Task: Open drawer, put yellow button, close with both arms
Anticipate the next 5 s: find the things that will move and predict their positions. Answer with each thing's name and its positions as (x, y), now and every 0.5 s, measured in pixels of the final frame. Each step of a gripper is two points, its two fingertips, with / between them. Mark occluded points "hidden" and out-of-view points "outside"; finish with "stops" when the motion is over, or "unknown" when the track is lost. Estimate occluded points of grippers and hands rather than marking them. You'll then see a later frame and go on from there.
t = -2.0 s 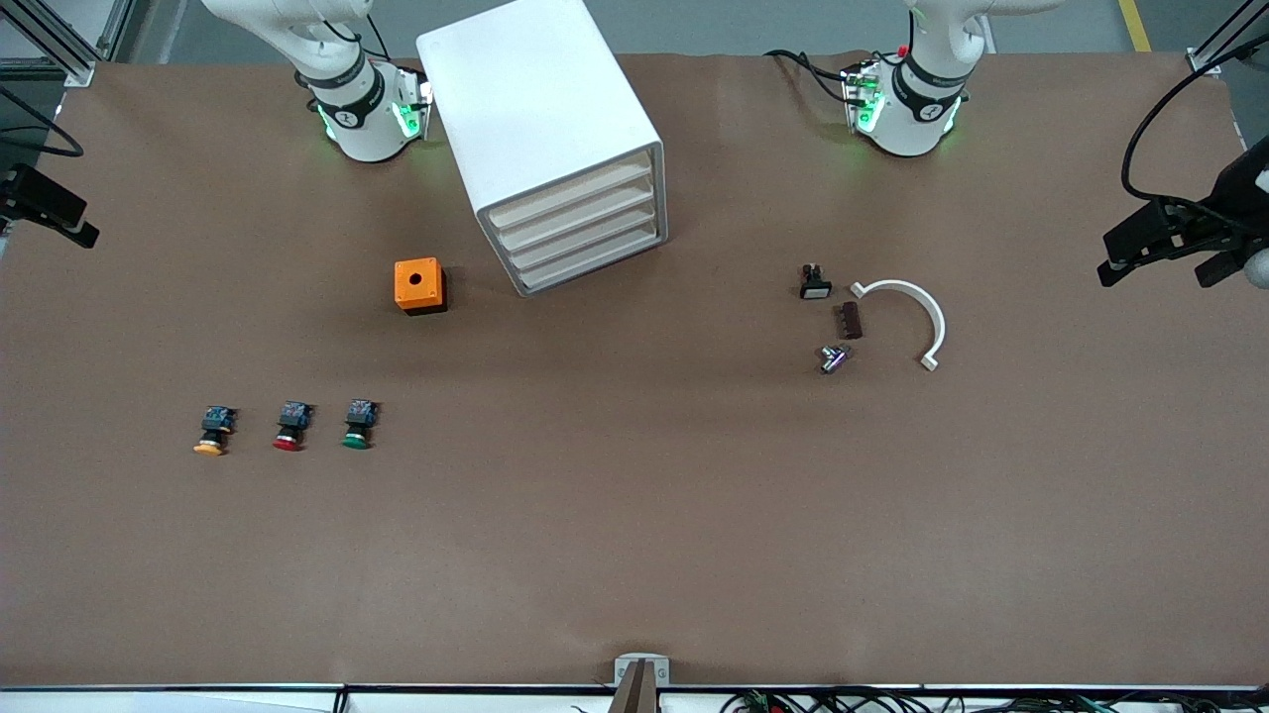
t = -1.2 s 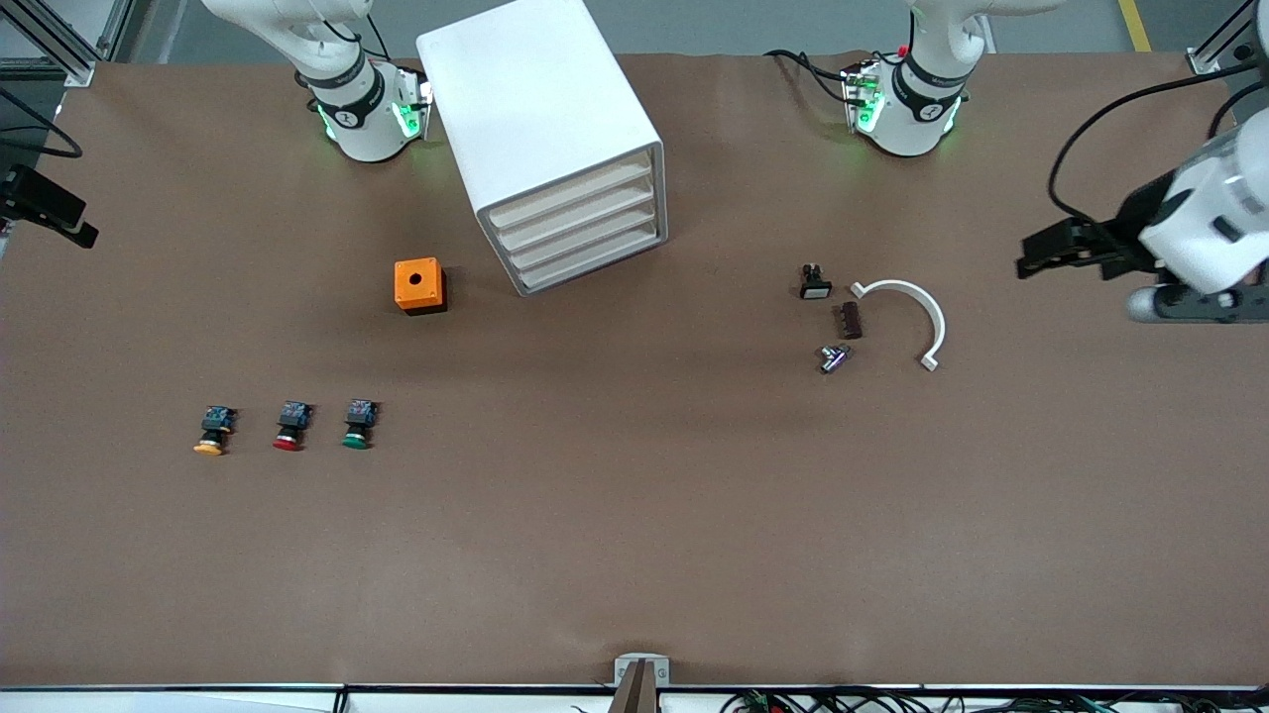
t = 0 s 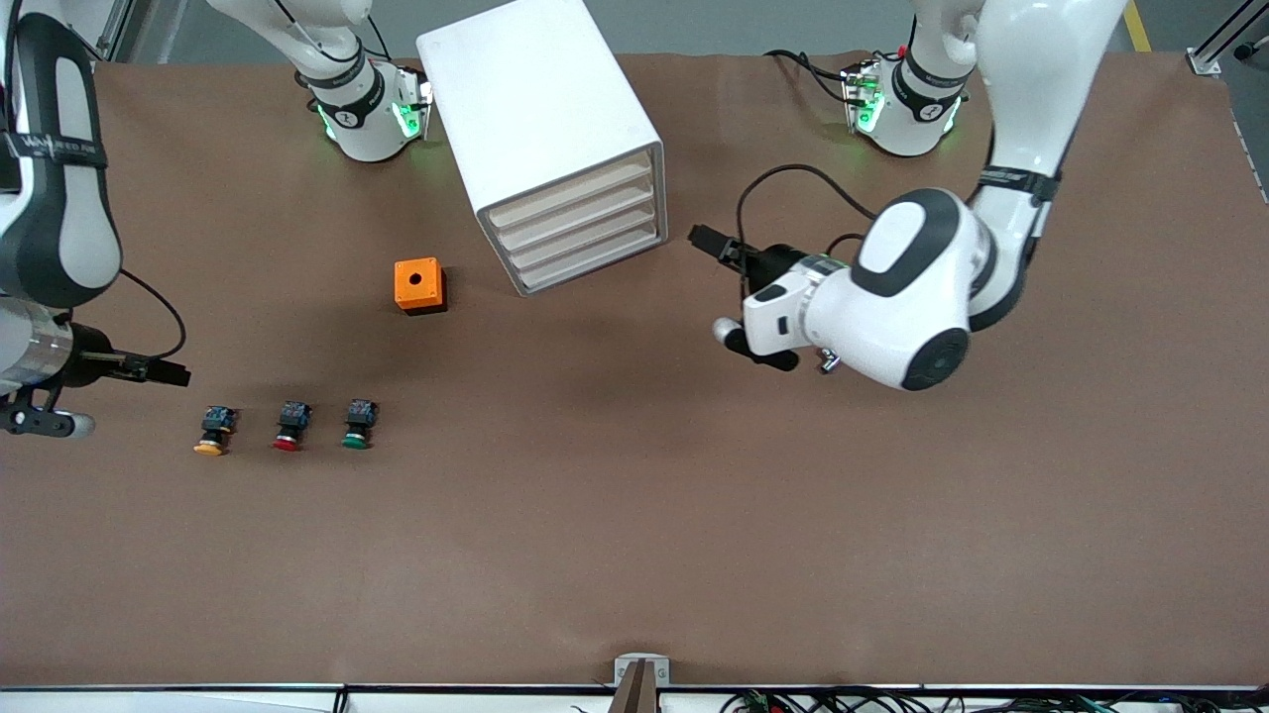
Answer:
yellow push button: (214, 430) (214, 430) (214, 430) (214, 430) (213, 431) (212, 432) (199, 424) (198, 379) (287, 318) (391, 256) (461, 258)
white cabinet drawer: (537, 111) (537, 111) (537, 111) (537, 111) (537, 111) (537, 111) (547, 136) (563, 174) (571, 197) (579, 216) (579, 216)
robot's left gripper: (693, 234)/(739, 257) (634, 226)/(667, 254) (591, 198)/(612, 231) (584, 190)/(599, 221) (555, 178)/(567, 203) (559, 189)/(562, 194) (560, 202)/(563, 208) (588, 245)/(590, 250) (615, 284)/(616, 288) (625, 287)/(632, 300) (684, 322)/(702, 347)
robot's right gripper: (122, 368)/(183, 378) (164, 390)/(217, 398) (187, 398)/(238, 406) (187, 405)/(237, 413) (203, 408)/(238, 414) (207, 415)/(229, 418) (197, 413)/(220, 416) (192, 355)/(217, 361) (277, 277)/(302, 292) (413, 220)/(431, 243) (510, 216)/(521, 241)

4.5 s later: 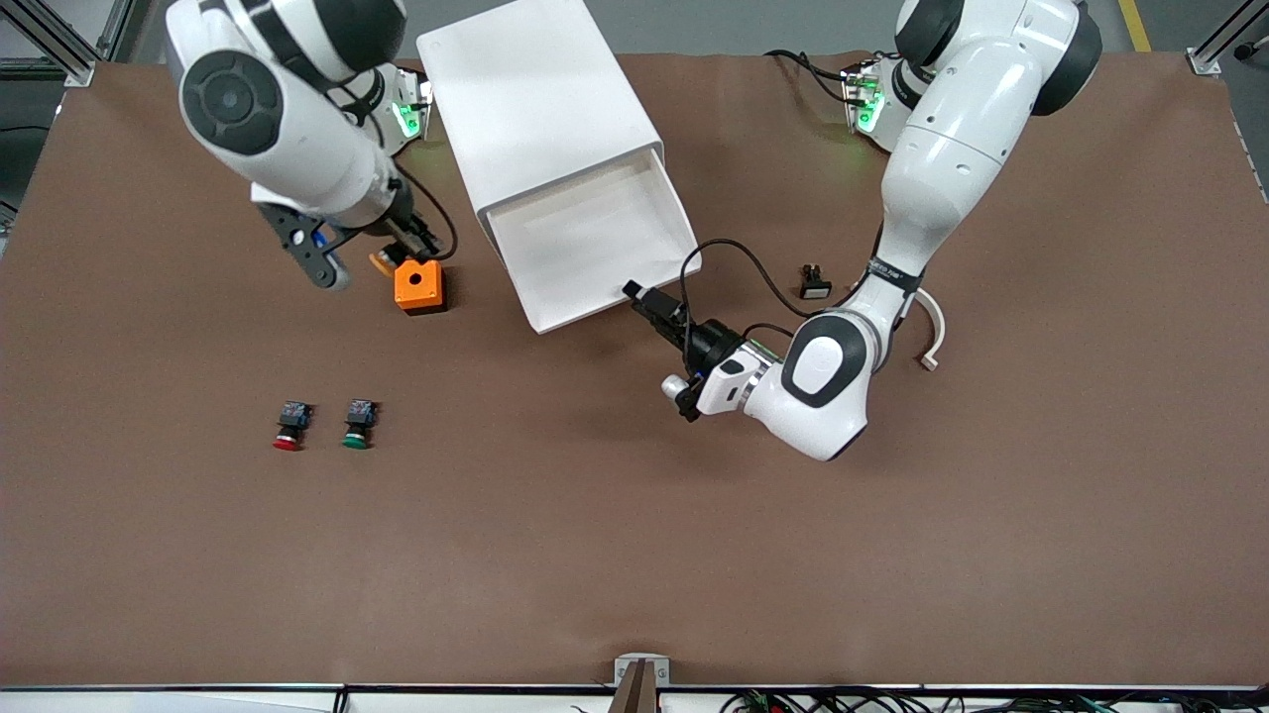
yellow push button: (393, 255) (462, 258) (532, 261) (587, 263) (590, 263) (593, 260) (585, 244) (575, 227) (567, 210) hidden hidden
white cabinet drawer: (579, 216) (579, 216) (579, 216) (579, 216) (579, 216) (579, 216) (572, 200) (564, 182) (553, 155) (538, 120) (535, 111)
robot's left gripper: (625, 287)/(632, 300) (685, 322)/(703, 348) (754, 350)/(778, 378) (788, 368)/(823, 398) (739, 367)/(794, 389) (692, 357)/(751, 362) (636, 337)/(692, 323) (586, 306)/(639, 287) (550, 268)/(602, 248) (528, 243)/(579, 222) (514, 232)/(565, 211)
robot's right gripper: (415, 220)/(433, 242) (512, 216)/(523, 242) (588, 245)/(598, 269) (606, 237)/(616, 259) (603, 228)/(622, 266) (520, 170)/(548, 234) (273, 152)/(330, 204) (109, 205)/(176, 230) (42, 258)/(114, 270) (14, 259)/(92, 270) (1, 231)/(84, 240)

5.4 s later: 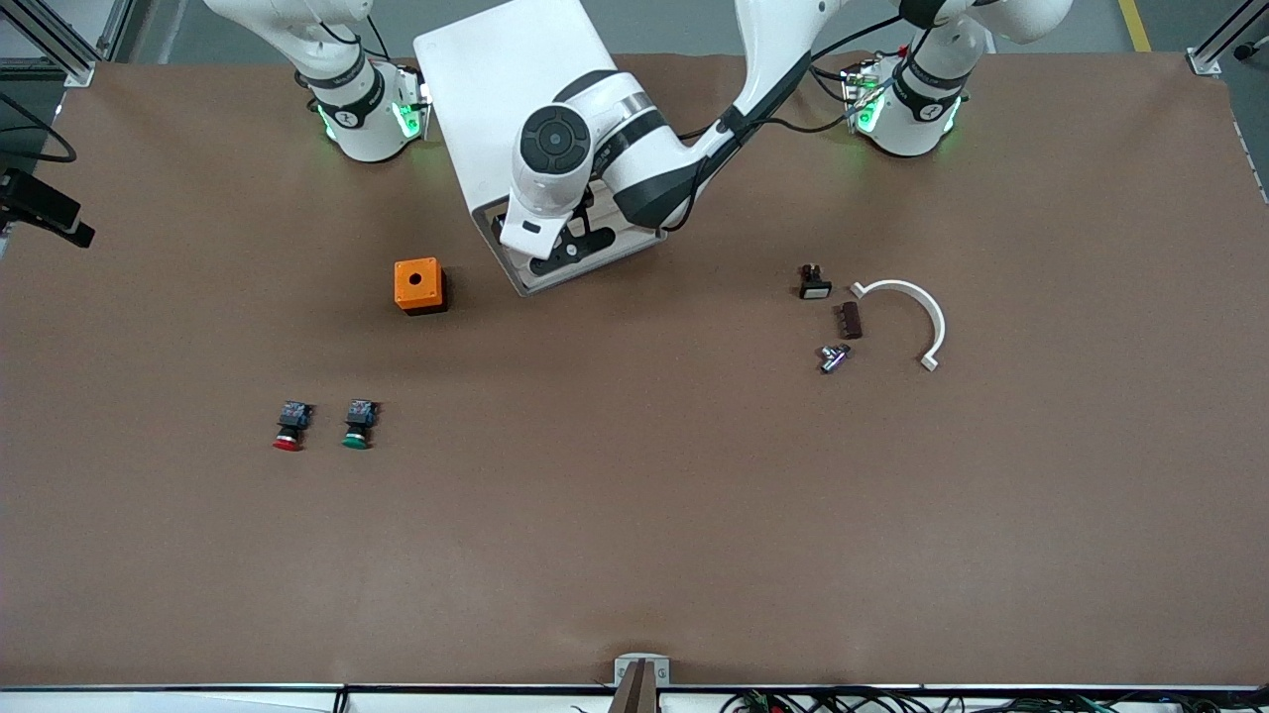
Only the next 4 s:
robot's left gripper: (514, 235)/(564, 214) (559, 299)/(615, 284) (667, 340)/(729, 336) (801, 361)/(866, 371) (939, 355)/(1010, 373) (1034, 291)/(1117, 302) (1083, 270)/(1169, 266) (1104, 241)/(1193, 236) (1083, 234)/(1172, 226)

